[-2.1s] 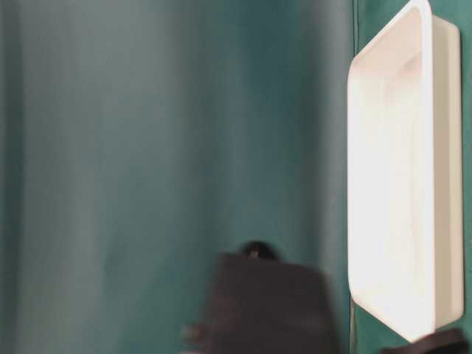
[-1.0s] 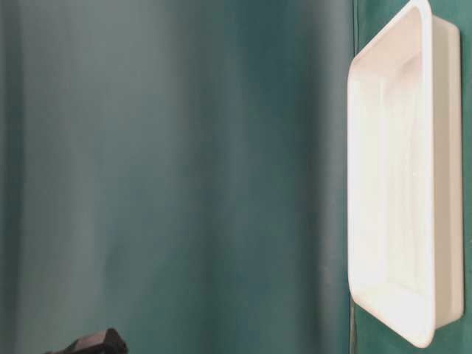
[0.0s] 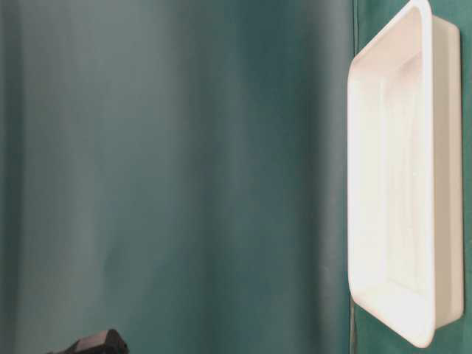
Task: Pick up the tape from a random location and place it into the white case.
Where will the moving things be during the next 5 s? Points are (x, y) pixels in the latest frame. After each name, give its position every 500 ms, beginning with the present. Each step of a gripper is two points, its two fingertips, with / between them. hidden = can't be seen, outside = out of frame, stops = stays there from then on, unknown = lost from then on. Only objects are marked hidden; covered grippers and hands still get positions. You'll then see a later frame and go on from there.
red tape roll: hidden hidden (281, 304) (265, 292) (240, 274) (235, 255) (229, 172) (236, 164) (240, 167) (244, 170) (250, 174)
left gripper: outside outside (289, 304)/(284, 284) (272, 293)/(268, 279) (245, 277)/(242, 271) (239, 260)/(236, 255) (233, 181)/(230, 175) (240, 173)/(236, 167) (243, 175)/(240, 170) (247, 178)/(244, 173) (253, 182)/(250, 177)

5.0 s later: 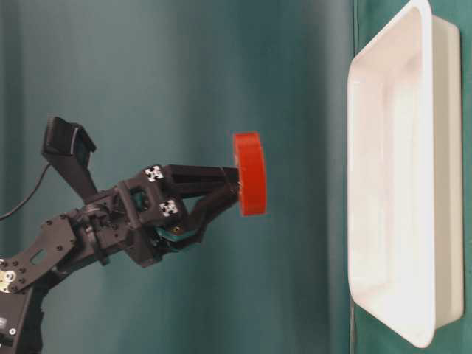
red tape roll: (250, 174) (314, 183) (368, 191) (397, 191) (408, 191) stops
left gripper: (253, 182)/(250, 177) (317, 190)/(314, 185) (370, 195)/(367, 191) (386, 193)/(381, 190) (390, 190)/(375, 199) (372, 182)/(353, 199) (340, 170)/(323, 187) (323, 163)/(313, 166) (253, 220)/(248, 207) outside outside

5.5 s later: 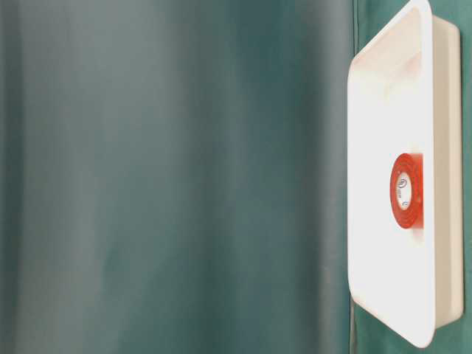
right gripper: outside outside outside outside (184, 83)/(177, 143) (184, 150)/(176, 198) (208, 196)/(194, 238) (279, 195)/(247, 238) (372, 190)/(315, 234) (429, 187)/(357, 231) (436, 188)/(362, 231)

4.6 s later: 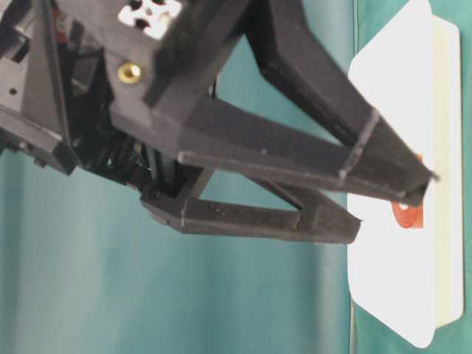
blue tape roll: hidden hidden hidden hidden hidden hidden hidden hidden hidden (327, 181) (233, 164)
right gripper: (429, 187)/(357, 231) (438, 188)/(363, 231) (459, 194)/(405, 233) outside outside outside outside outside outside (353, 161)/(330, 180) (244, 140)/(227, 160)

